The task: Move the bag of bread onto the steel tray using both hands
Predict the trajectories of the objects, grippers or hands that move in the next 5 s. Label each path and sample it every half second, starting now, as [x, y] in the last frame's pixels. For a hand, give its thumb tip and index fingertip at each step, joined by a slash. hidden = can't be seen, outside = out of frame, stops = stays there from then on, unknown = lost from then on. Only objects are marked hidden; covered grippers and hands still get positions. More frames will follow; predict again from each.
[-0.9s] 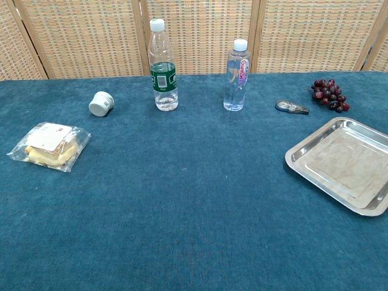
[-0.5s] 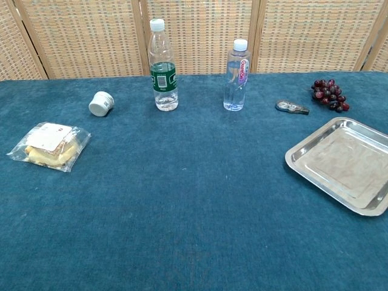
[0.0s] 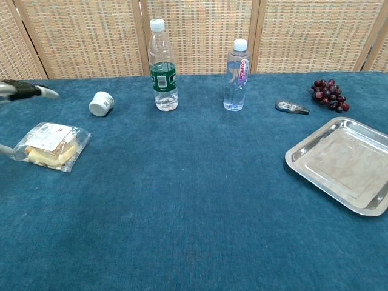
clear bag of bread: [52, 147] [50, 147] [96, 128] [194, 157] [226, 172] [229, 174] [229, 174] [233, 172] [299, 131] [330, 142] [341, 159]
left robot hand: [15, 152]/[59, 96] [43, 160]/[90, 114] [95, 139]/[122, 105] [182, 157]/[212, 117] [107, 101]/[129, 33] outside outside outside outside outside outside
right robot hand: outside outside outside outside outside [289, 186]/[216, 130] [262, 188]/[197, 140] [243, 186]/[199, 153] [307, 146]/[265, 116] [343, 143]/[293, 102] [358, 149]/[301, 98]

